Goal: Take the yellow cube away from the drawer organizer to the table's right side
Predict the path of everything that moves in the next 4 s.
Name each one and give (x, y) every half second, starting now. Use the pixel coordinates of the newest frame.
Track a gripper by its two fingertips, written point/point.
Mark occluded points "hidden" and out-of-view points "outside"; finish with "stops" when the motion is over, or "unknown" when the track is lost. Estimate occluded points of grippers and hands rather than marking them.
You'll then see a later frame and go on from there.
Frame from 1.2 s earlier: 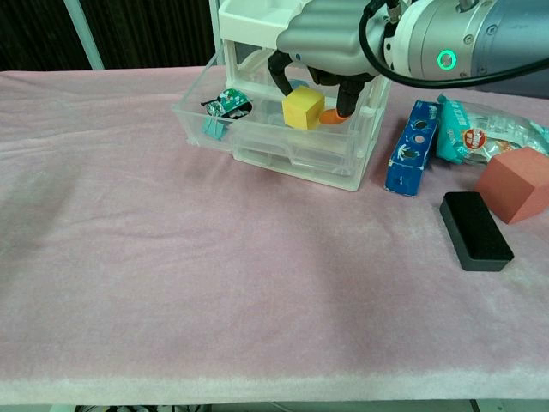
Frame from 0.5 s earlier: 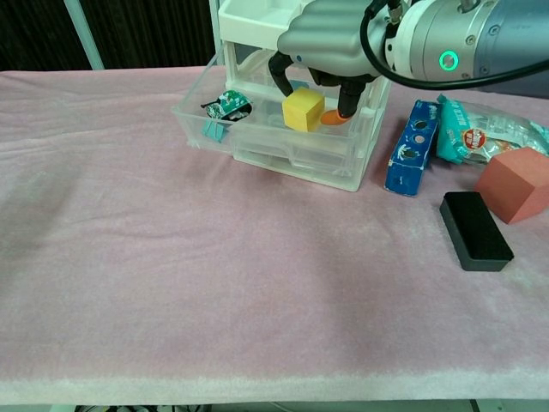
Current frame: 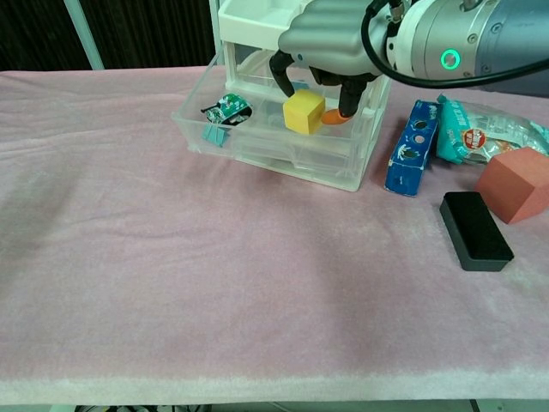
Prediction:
yellow cube: (304, 112) (305, 113) (307, 110) (310, 82) hidden hidden (547, 187) hidden hidden
robot gripper: (294, 100)/(323, 118) (295, 101)/(324, 120) (298, 97)/(323, 117) (301, 67)/(326, 89) outside outside outside outside outside

